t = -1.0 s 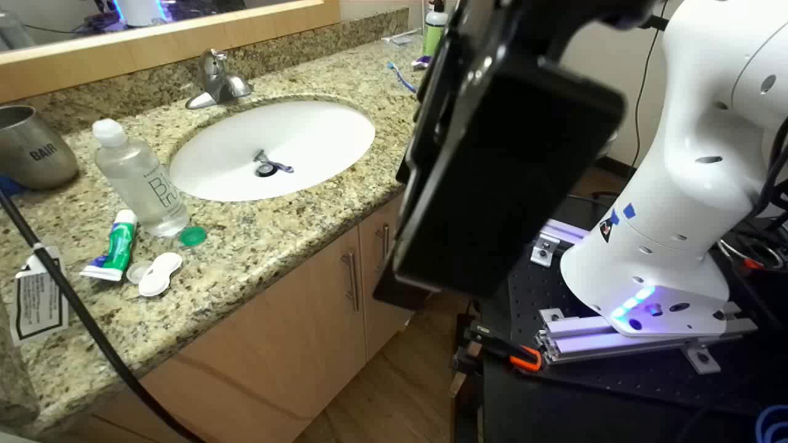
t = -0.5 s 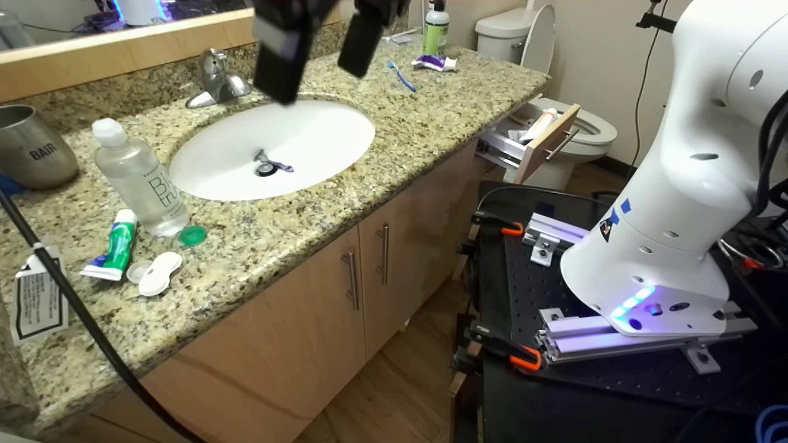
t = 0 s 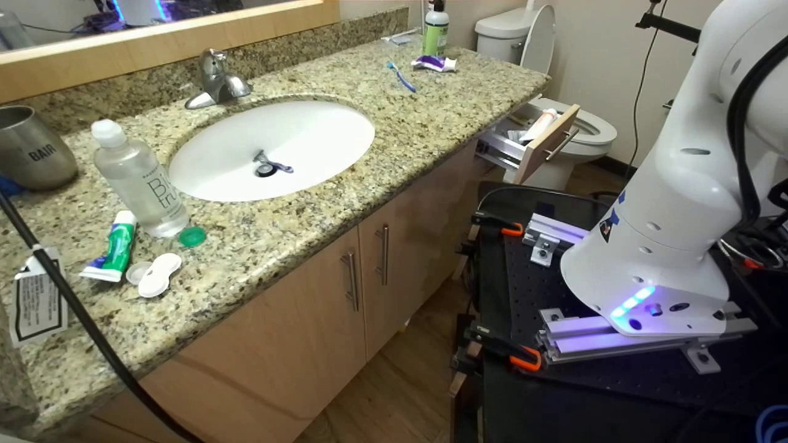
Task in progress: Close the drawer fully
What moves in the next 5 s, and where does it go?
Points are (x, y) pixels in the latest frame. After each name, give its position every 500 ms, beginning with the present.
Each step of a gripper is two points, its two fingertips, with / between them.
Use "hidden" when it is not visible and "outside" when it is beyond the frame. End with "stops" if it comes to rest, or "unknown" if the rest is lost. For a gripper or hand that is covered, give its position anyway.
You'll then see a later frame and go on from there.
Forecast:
gripper: outside outside outside (525, 5)/(481, 10) (531, 10)/(485, 15) (592, 23)/(549, 43) (610, 53)/(573, 77) (603, 65)/(571, 91) (579, 73)/(547, 95) (608, 66)/(585, 96) (635, 91)/(620, 116)

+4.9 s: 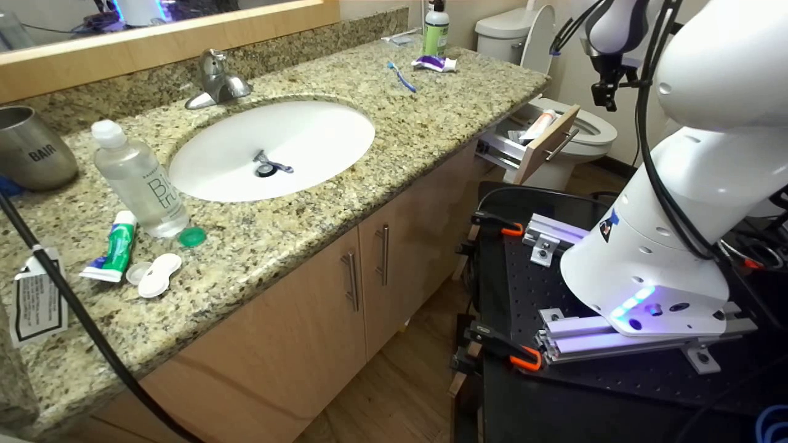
wooden drawer with metal handle: (531, 139) (531, 139) (531, 139) (517, 135) (505, 130) stops
gripper: (630, 84)/(612, 110) (623, 124)/(605, 142) (615, 127)/(594, 144) (577, 146)/(552, 156) (551, 145)/(525, 150) (613, 113)/(591, 129) (613, 122)/(592, 138) (562, 137)/(539, 143) (536, 132)/(513, 134) (576, 132)/(550, 141) (620, 112)/(594, 126)

